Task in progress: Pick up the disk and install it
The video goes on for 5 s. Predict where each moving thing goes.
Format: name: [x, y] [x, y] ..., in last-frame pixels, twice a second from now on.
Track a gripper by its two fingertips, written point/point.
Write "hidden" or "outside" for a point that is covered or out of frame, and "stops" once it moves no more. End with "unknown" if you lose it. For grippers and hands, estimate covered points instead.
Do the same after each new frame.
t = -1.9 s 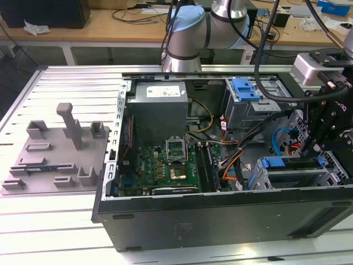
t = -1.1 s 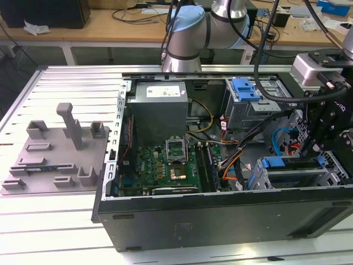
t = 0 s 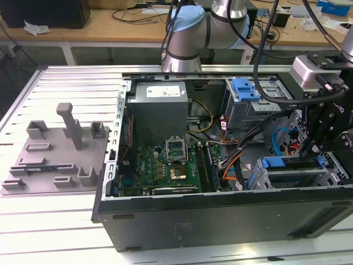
gripper: [306, 153]/[308, 156] [306, 153]/[308, 156] [306, 154]/[307, 157] [305, 154]/[307, 157] [305, 155]/[307, 158] [305, 154]/[307, 157] [308, 147]/[312, 154] [311, 144]/[316, 150] stops

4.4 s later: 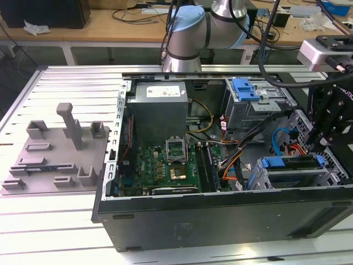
gripper: [311, 144]/[316, 150] [311, 144]/[316, 150] [311, 143]/[315, 149] [309, 136]/[314, 141] [309, 129]/[314, 133] [308, 125]/[313, 129] [300, 126]/[305, 129] [296, 127]/[301, 131] [295, 129]/[299, 133] [293, 130]/[298, 134] [292, 132]/[296, 136]

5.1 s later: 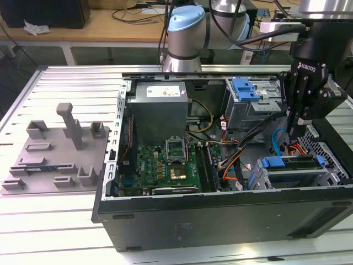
gripper: [292, 132]/[296, 136] [292, 134]/[297, 138] [294, 137]/[296, 139] [294, 137]/[297, 139] [294, 137]/[296, 139] [294, 139]/[296, 141] [295, 140]/[297, 142] [295, 141]/[297, 143] [297, 141]/[298, 144] stops

